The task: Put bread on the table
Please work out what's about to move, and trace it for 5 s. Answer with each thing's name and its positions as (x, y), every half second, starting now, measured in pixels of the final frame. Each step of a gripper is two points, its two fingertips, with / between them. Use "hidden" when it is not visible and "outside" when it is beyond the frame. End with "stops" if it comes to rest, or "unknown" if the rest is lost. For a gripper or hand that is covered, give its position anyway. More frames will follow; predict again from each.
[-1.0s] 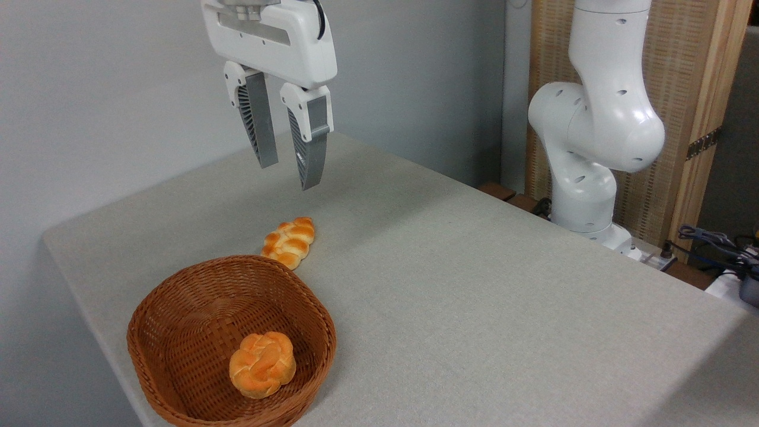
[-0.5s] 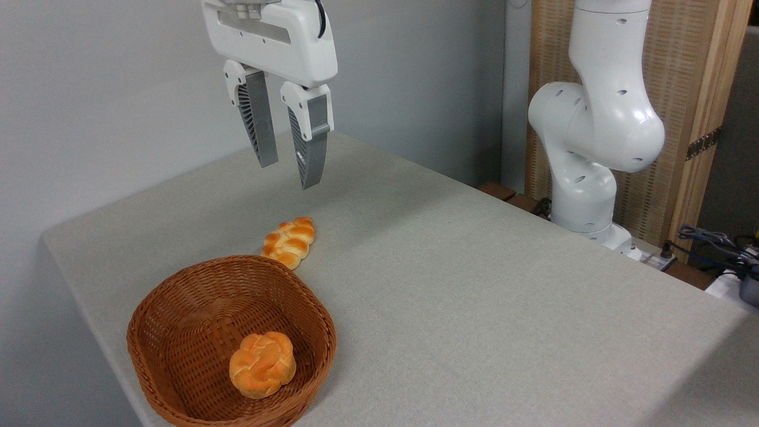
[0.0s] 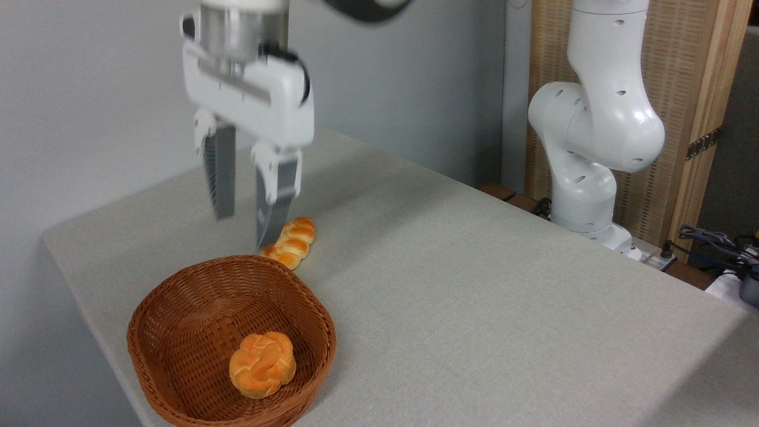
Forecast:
round knotted bread roll: (262, 364) (262, 364) (261, 365) (260, 366) (260, 368) (267, 257) (358, 261) (380, 293) (383, 300) stops
robot gripper: (224, 217)/(266, 246) (212, 317)/(250, 349) (235, 333)/(269, 364) (255, 347)/(282, 374) (261, 352)/(275, 365) (266, 241)/(282, 254) (355, 249)/(366, 261) (344, 240)/(366, 269) (317, 215)/(342, 245) (292, 200)/(323, 229) (268, 185)/(304, 213)

